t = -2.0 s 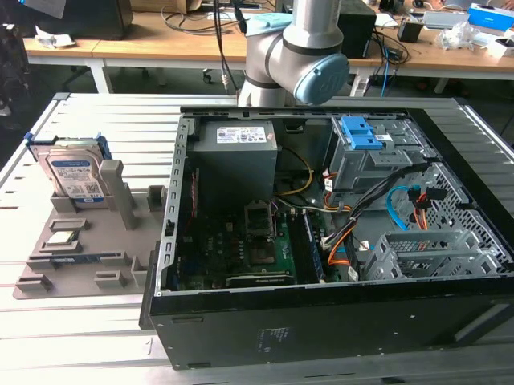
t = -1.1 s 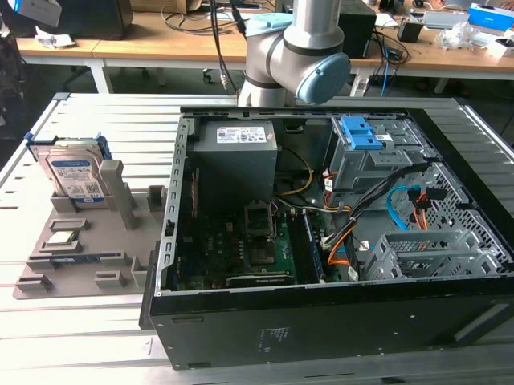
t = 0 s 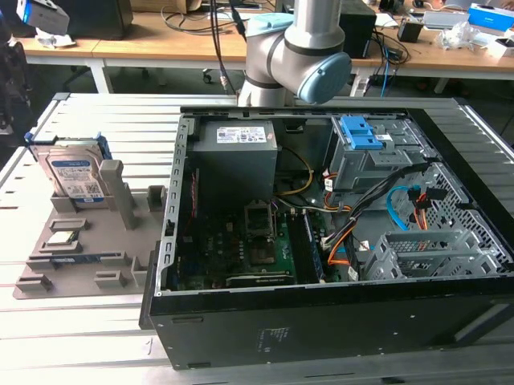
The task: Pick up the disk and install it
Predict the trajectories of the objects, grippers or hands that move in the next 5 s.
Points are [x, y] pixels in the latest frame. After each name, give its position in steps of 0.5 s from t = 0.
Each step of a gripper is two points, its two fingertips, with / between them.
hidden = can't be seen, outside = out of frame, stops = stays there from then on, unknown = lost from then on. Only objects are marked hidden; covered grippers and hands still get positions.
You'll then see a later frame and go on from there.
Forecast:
black two-finger gripper: [10, 145]/[27, 125] [19, 147]/[35, 127] [27, 148]/[41, 128] [35, 145]/[48, 126] [40, 146]/[52, 127] [43, 148]/[54, 130] [47, 154]/[57, 135] [50, 160]/[59, 141] [53, 165]/[62, 146] stops

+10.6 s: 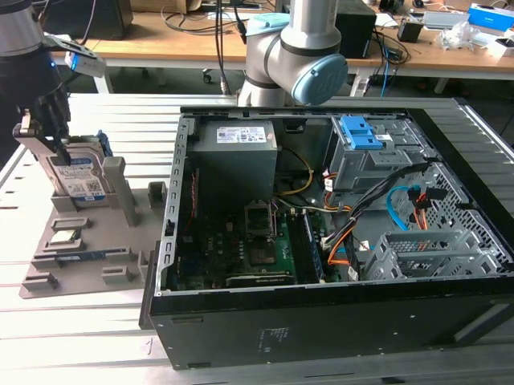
hard disk in blue caddy: [79, 171] [77, 167] [70, 160] [62, 152] [57, 141] [52, 130] [47, 120] [40, 105] [33, 90] [29, 80] [24, 68]
black two-finger gripper: [61, 165]/[65, 156] [59, 162]/[63, 152] [53, 152]/[58, 142] [46, 140]/[51, 130] [40, 127]/[45, 118] [33, 115]/[39, 106] [27, 103]/[33, 94] [20, 87]/[26, 78] [12, 71]/[18, 63] [6, 59]/[12, 51] [2, 44]/[7, 36]

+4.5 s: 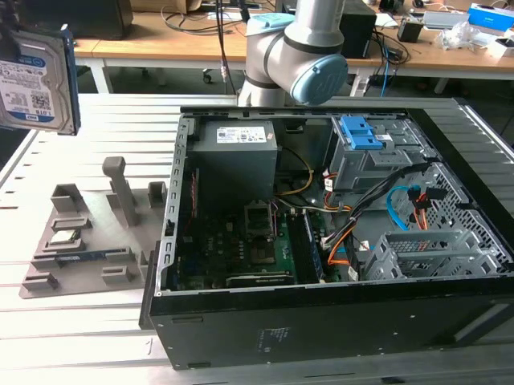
hard disk in blue caddy: [29, 80] [24, 68] [21, 57] [18, 47] [15, 39] [12, 30] [9, 21] [10, 18] [14, 18] [18, 18] [22, 18]
black two-finger gripper: [6, 59]/[12, 51] [2, 44]/[7, 36] outside outside outside outside outside outside outside outside outside

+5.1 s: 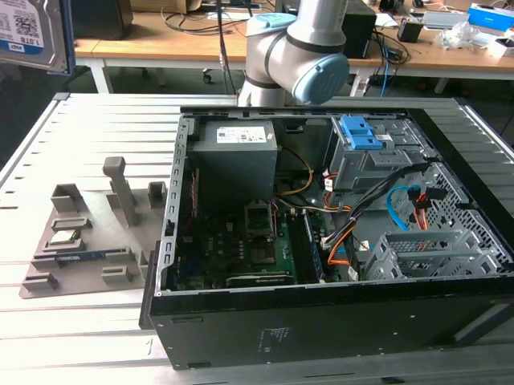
hard disk in blue caddy: [22, 18] [40, 18] [62, 18] [87, 18] [108, 19] [130, 20] [152, 20] [168, 20] [188, 21] [208, 21] [231, 22]

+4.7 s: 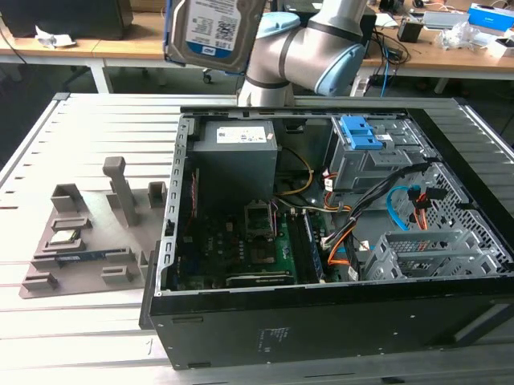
hard disk in blue caddy: [216, 22] [242, 22] [267, 23] [288, 24] [303, 24] [323, 25] [344, 25] [365, 26] [385, 26] [400, 27] [405, 27]

